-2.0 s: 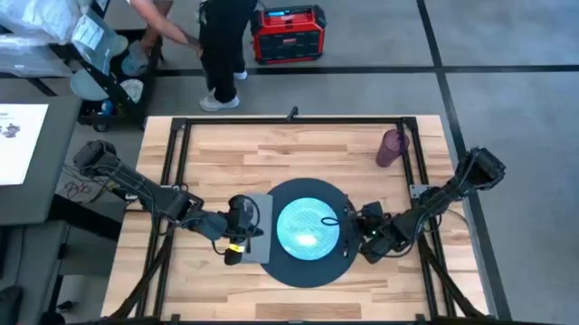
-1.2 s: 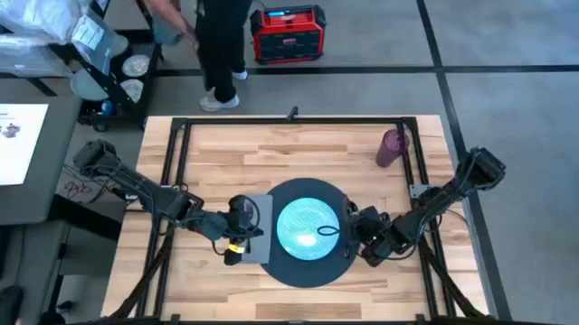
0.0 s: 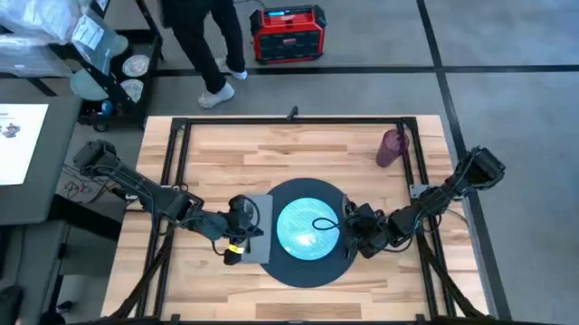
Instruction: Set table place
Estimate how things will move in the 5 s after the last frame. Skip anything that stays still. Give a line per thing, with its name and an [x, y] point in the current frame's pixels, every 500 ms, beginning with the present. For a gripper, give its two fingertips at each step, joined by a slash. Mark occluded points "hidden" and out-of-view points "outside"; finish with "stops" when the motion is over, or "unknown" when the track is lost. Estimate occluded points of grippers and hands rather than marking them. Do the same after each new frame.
right gripper: [344, 234]/[348, 234] [341, 234]/[349, 234] [344, 235]/[352, 235] [352, 237]/[360, 238] [359, 239]/[366, 241] [360, 242]/[368, 245] [359, 243]/[366, 246] [358, 243]/[365, 245] [356, 241]/[363, 243] [356, 239]/[362, 241] [358, 235]/[365, 236]

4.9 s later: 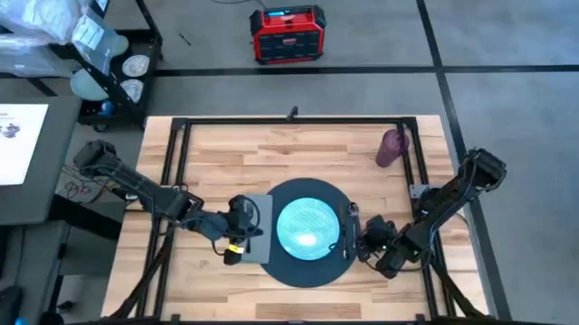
purple cup: [392, 148] [392, 148] [392, 148] [392, 148] [392, 148] [392, 148] [391, 150] [388, 161] [377, 179] [374, 186] [375, 185]
right gripper: [356, 239]/[363, 241] [366, 217]/[372, 214] [376, 194]/[382, 188] [384, 173]/[390, 163] [383, 160]/[390, 150] [383, 149]/[390, 140] [384, 147]/[389, 142] [381, 158]/[386, 153] [370, 177]/[375, 171] [366, 187]/[371, 181] [368, 191]/[372, 184]

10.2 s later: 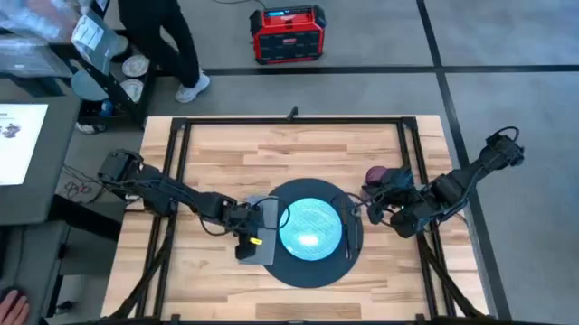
left gripper: [257, 229]/[257, 226] [263, 241]/[264, 237] [271, 254]/[272, 250] [285, 262]/[287, 259] [288, 260]/[289, 257] [282, 259]/[283, 256] [271, 253]/[272, 251] [260, 247]/[261, 245] [245, 232]/[245, 229] [232, 235]/[232, 233] [225, 244]/[226, 242]
right gripper: [365, 197]/[375, 192] [363, 200]/[373, 194] [360, 203]/[370, 197] [360, 201]/[370, 196] [360, 202]/[370, 197] [364, 205]/[373, 199] [375, 209]/[381, 203] [386, 213]/[389, 206] [390, 219]/[391, 211] [391, 224]/[392, 216] [388, 228]/[388, 220]

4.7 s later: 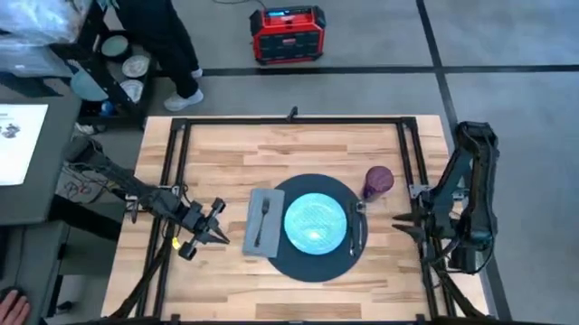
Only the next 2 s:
right gripper: [392, 226]/[393, 218] [386, 229]/[385, 222] [381, 246]/[378, 240] [377, 258]/[372, 253] [378, 254]/[374, 248]

